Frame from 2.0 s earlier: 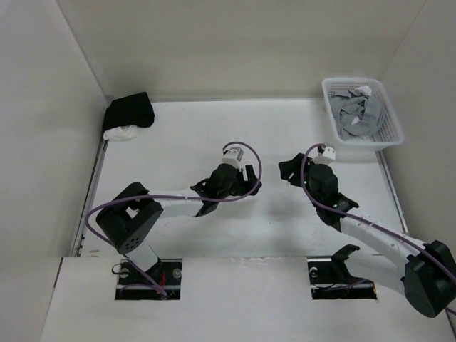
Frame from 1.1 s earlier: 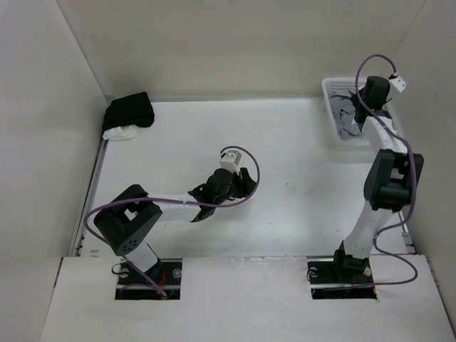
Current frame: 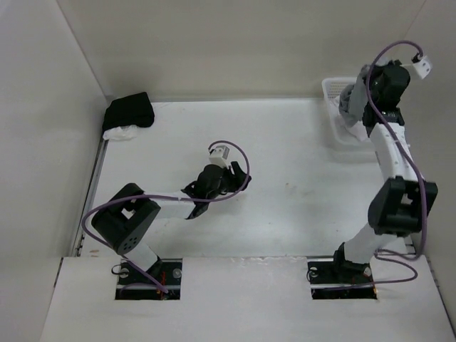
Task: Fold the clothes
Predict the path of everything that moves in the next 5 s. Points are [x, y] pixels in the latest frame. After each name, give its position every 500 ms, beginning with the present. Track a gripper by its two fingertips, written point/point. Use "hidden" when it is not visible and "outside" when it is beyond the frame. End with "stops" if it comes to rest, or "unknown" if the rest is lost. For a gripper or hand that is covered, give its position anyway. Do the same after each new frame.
grey tank top: [358, 96] [309, 96] [239, 182] [237, 186] [237, 186] [237, 186] [237, 186] [224, 185] [203, 184] [208, 186] [209, 187]
robot's left gripper: [239, 177]/[250, 177] [202, 157]/[211, 153] [188, 173]/[196, 167] [244, 191]/[255, 191] [253, 204]/[264, 199] [261, 203]/[268, 199] [265, 198]/[266, 196] [227, 154]/[227, 154] [170, 161]/[170, 160] [161, 166]/[162, 165] [181, 160]/[182, 159]
robot's right gripper: [377, 65]/[377, 65] [331, 49]/[331, 49] [265, 176]/[269, 177] [280, 186]/[287, 188] [287, 185]/[293, 188] [283, 188]/[289, 191] [283, 189]/[290, 192] [273, 200]/[284, 203] [235, 203]/[246, 205] [223, 199]/[235, 199] [223, 175]/[223, 175]

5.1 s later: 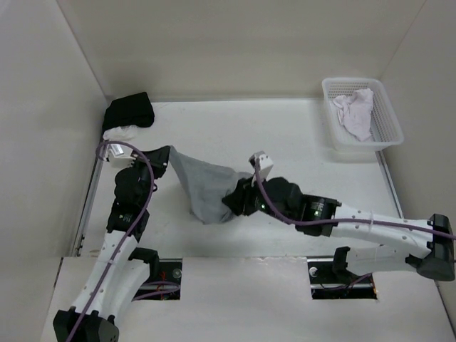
grey tank top: [208, 187] [205, 206] [215, 195] [232, 174] [232, 172] [230, 174] [230, 174] [230, 173] [229, 167] [231, 134] [226, 139]
robot's left gripper: [167, 147]/[168, 146] [167, 163]/[167, 162] [169, 166]/[170, 165] [187, 179]/[188, 178] [169, 172]/[170, 171] [173, 175]/[174, 174] [175, 174]/[175, 174] [175, 173]/[175, 172] [182, 139]/[182, 138] [80, 77]/[80, 77] [129, 44]/[131, 43]
robot's right gripper: [224, 197]/[231, 193] [236, 229]/[248, 226] [239, 194]/[239, 194] [265, 128]/[271, 131] [275, 193]/[285, 196] [269, 214]/[276, 215] [268, 216]/[274, 217] [270, 212]/[270, 212] [285, 166]/[285, 166] [400, 59]/[400, 59] [312, 21]/[312, 21]

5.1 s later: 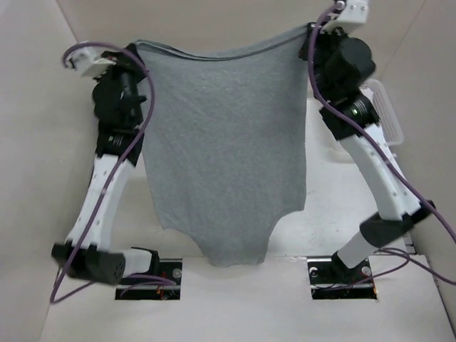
grey tank top: [225, 143] [223, 81] [220, 79] [215, 160] [208, 187] [207, 170] [206, 159] stops
robot's left gripper: [129, 44]/[131, 43] [121, 15]/[122, 14] [124, 56]/[125, 55] [138, 170]/[139, 169] [143, 188]/[143, 187] [141, 149]/[142, 147] [148, 135]/[151, 128] [147, 189]/[152, 180] [149, 198]/[152, 188] [153, 195]/[153, 193] [153, 194]/[153, 193]
robot's right gripper: [312, 21]/[312, 21] outside [324, 58]/[324, 58] [285, 196]/[285, 196] [274, 205]/[274, 205] [265, 125]/[265, 125] [259, 118]/[266, 120] [264, 166]/[266, 166] [264, 180]/[271, 183] [262, 181]/[268, 184] [265, 185]/[270, 188]

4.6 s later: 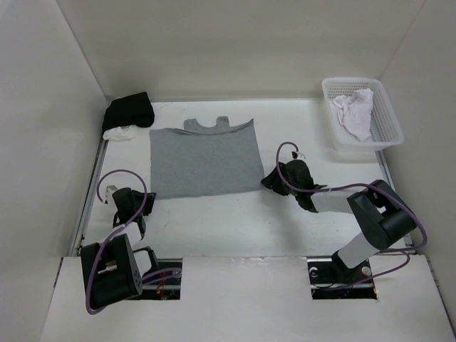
grey tank top: [206, 160] [206, 160] [206, 160] [215, 167] [224, 188] [232, 204] [232, 168] [230, 161] [227, 166] [223, 170] [220, 175]
robot's left gripper: [153, 195]/[153, 193] [153, 194]/[153, 193] [153, 194]/[153, 193] [151, 158]/[152, 158] [122, 156]/[122, 155] [167, 162]/[167, 161] [175, 126]/[176, 124] [169, 148]/[170, 147] [166, 188]/[167, 185] [196, 181]/[200, 178] [170, 184]/[173, 180]
robot's right gripper: [262, 181]/[269, 184] [265, 185]/[270, 188] [264, 186]/[264, 187] [278, 168]/[278, 168] [333, 165]/[333, 165] [300, 148]/[300, 148] [290, 115]/[290, 115] [295, 149]/[295, 149] [298, 181]/[299, 182] [290, 173]/[298, 179] [273, 186]/[280, 190]

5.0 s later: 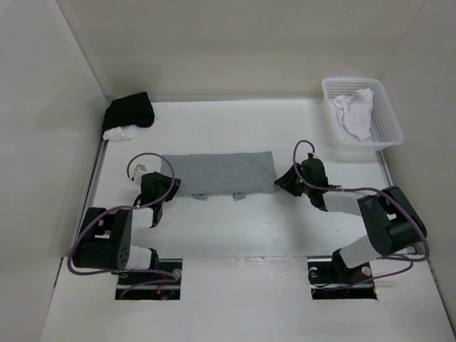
grey tank top: [220, 175] [215, 176] [225, 179] [247, 184] [234, 182] [230, 180] stops
robot's left gripper: [177, 183]/[179, 180] [176, 183]/[179, 179] [195, 182]/[198, 179] [212, 183]/[217, 180] [194, 176]/[198, 172] [191, 177]/[195, 173] [209, 175]/[212, 173] [200, 181]/[204, 178] [205, 177]/[207, 176] [203, 181]/[203, 181] [204, 182]/[204, 181]
robot's right gripper: [276, 182]/[280, 185] [261, 177]/[268, 182] [268, 185]/[268, 185] [288, 171]/[288, 171] [225, 163]/[225, 163] [208, 172]/[214, 172] [225, 170]/[227, 170] [217, 164]/[222, 164] [217, 156]/[222, 157] [230, 150]/[230, 150] [224, 153]/[235, 153]

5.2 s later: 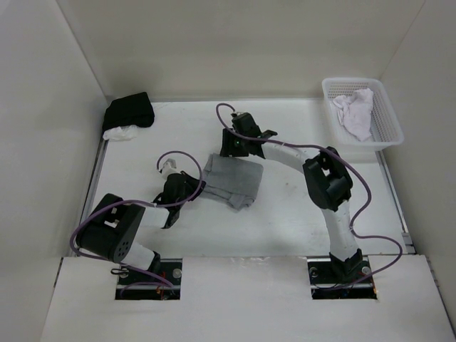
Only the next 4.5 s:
robot's left gripper: [204, 182]/[205, 182] [204, 187]/[205, 186] [202, 188]/[203, 188] [199, 196]/[201, 194] [211, 167]/[212, 165] [210, 172]/[212, 171] [199, 160]/[205, 155] [173, 173]/[186, 166] [169, 186]/[183, 178] unknown
robot's right gripper: [221, 155]/[232, 155] [219, 160]/[221, 159] [222, 155]/[222, 155] [218, 152]/[224, 154] [234, 156]/[235, 156] [244, 183]/[245, 183] [248, 174]/[254, 176] [262, 177]/[279, 179] [268, 173]/[286, 176] unknown

